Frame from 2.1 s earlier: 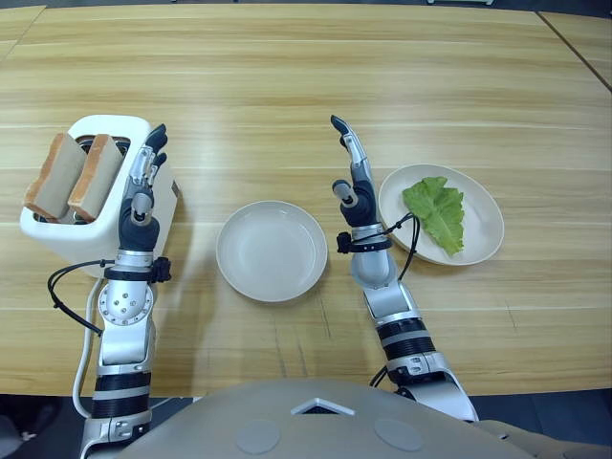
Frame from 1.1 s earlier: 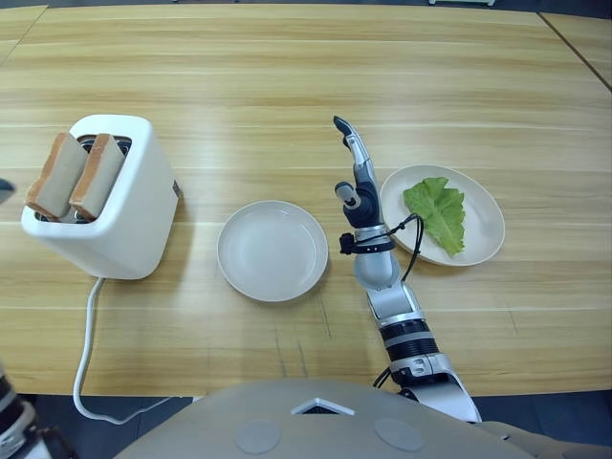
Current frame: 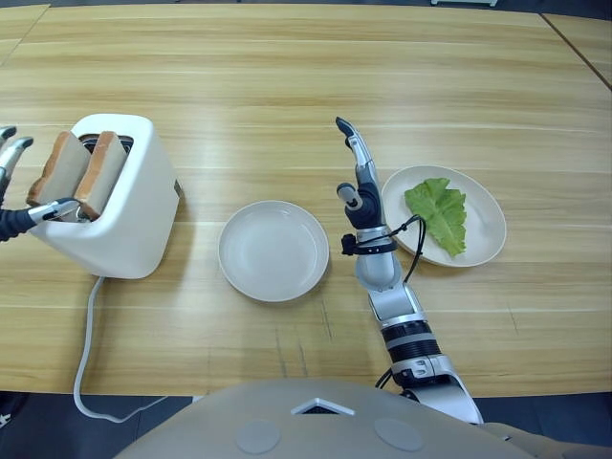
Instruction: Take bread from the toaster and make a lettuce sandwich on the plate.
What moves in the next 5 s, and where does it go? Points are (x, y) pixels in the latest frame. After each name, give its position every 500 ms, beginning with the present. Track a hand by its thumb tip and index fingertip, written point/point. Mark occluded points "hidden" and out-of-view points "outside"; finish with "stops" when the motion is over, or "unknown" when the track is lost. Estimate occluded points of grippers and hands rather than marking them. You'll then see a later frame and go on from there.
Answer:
slice of white bread: (60, 179) (63, 179) (62, 178) (61, 178) (60, 178) (59, 178) (61, 177) (65, 176) (70, 172) (129, 127) (188, 82)
left robot hand: (76, 203)/(32, 141) (91, 203)/(58, 152) (81, 211)/(39, 153) (67, 211)/(20, 152) (75, 211)/(31, 155) (83, 212)/(41, 158) (86, 204)/(43, 156) (87, 195)/(43, 152) (82, 188)/(59, 164) (118, 139)/(98, 110) (154, 89)/(137, 57)
right robot hand: (341, 188)/(338, 119) (340, 189)/(335, 120) (339, 189)/(335, 121) (339, 189)/(335, 122) (339, 190)/(334, 122) (338, 190)/(334, 122) (336, 191)/(333, 125) (335, 192)/(333, 128) (332, 193)/(331, 131) (343, 186)/(343, 123) (354, 180)/(356, 116)

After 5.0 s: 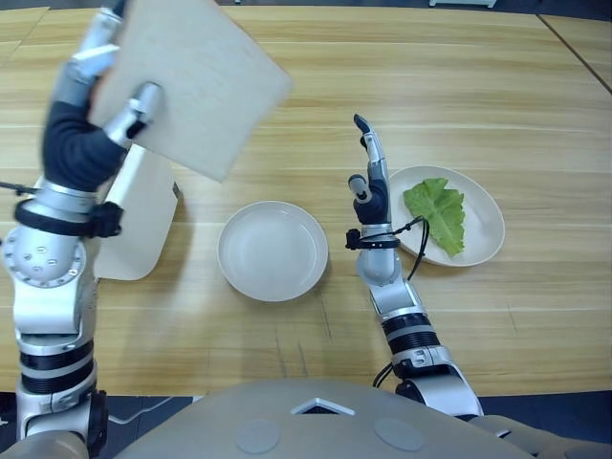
slice of white bread: (188, 82) (290, 251) (283, 250) (272, 252) stops
green lettuce leaf: (437, 212) (437, 212) (437, 212) (437, 212) (437, 212) (439, 214) (429, 195) (383, 207) (317, 248) (284, 258) (276, 254)
left robot hand: (154, 89)/(137, 57) (279, 242)/(279, 218) (273, 233)/(271, 206) (265, 217)/(259, 179) (248, 195)/(239, 151) (245, 194)/(237, 151) (243, 193)/(235, 150) (209, 171)/(200, 123) (155, 139)/(146, 79) (150, 135)/(142, 79) (136, 128)/(107, 57)
right robot hand: (354, 180)/(356, 116) (382, 164)/(392, 92) (412, 151)/(438, 80) (420, 147)/(463, 90) (414, 194)/(448, 157) (424, 198)/(444, 173) (426, 175)/(436, 156) (379, 187)/(383, 169) (311, 232)/(307, 215) (277, 234)/(270, 216) (268, 221)/(258, 191)

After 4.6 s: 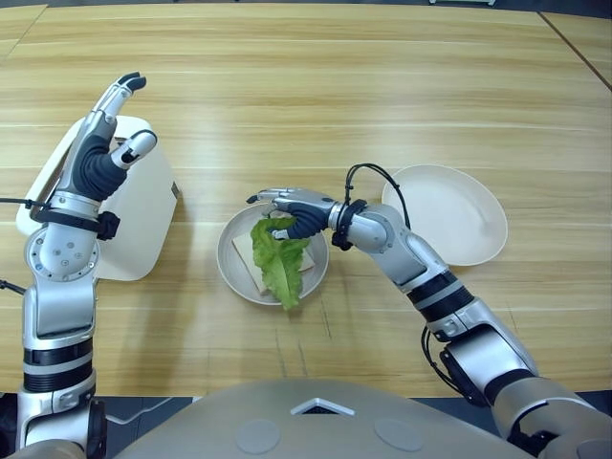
slice of white bread: (96, 177) (96, 177) (96, 177) (96, 177) (95, 177) (87, 140) (140, 144) (239, 192) (257, 241) (244, 259) (255, 256)
green lettuce leaf: (279, 258) (275, 253) (271, 248) stops
left robot hand: (152, 136)/(144, 81) (131, 126)/(98, 51) (111, 116)/(51, 21) (120, 167)/(74, 117) (108, 177)/(81, 142) (76, 141)/(62, 112) (122, 143)/(118, 116) (226, 187)/(236, 164) (247, 232)/(260, 212) (238, 249)/(253, 229) (255, 198)/(278, 148)
right robot hand: (273, 232)/(265, 214) (267, 218)/(256, 186) (262, 205)/(248, 157) (269, 200)/(258, 154) (271, 198)/(261, 152) (271, 194)/(262, 148) (307, 169)/(304, 123) (368, 130)/(374, 81) (364, 132)/(373, 83) (360, 135)/(367, 85) (352, 142)/(357, 93)

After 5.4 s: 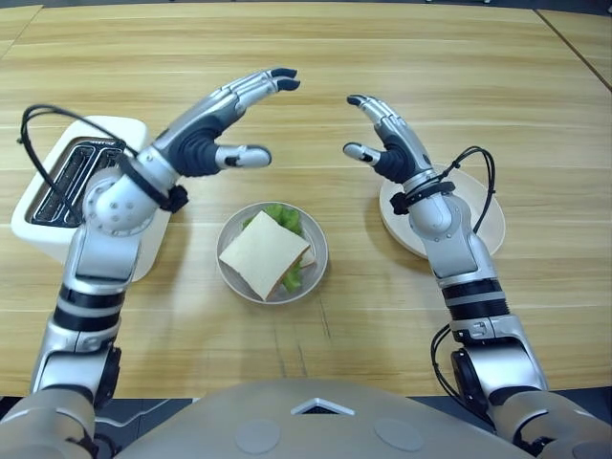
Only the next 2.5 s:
slice of white bread: (274, 251) (274, 251) (274, 251) (259, 189) (255, 173) (254, 170)
slice of white bread: (264, 254) (264, 254) (264, 254) (251, 192) (249, 177) (249, 174)
green lettuce leaf: (275, 245) (275, 245) (275, 245) (261, 185) (256, 169) (255, 165)
round grey plate: (272, 253) (272, 253) (272, 253) (257, 191) (253, 175) (252, 171)
left robot hand: (269, 157)/(298, 84) (191, 372)/(203, 364) (233, 332)/(238, 324) (243, 249)/(246, 239) (193, 198)/(226, 150) (104, 180)/(135, 52)
right robot hand: (345, 148)/(348, 99) (352, 319)/(344, 308) (315, 342)/(305, 328) (279, 250)/(274, 238) (306, 183)/(309, 119) (413, 160)/(426, 36)

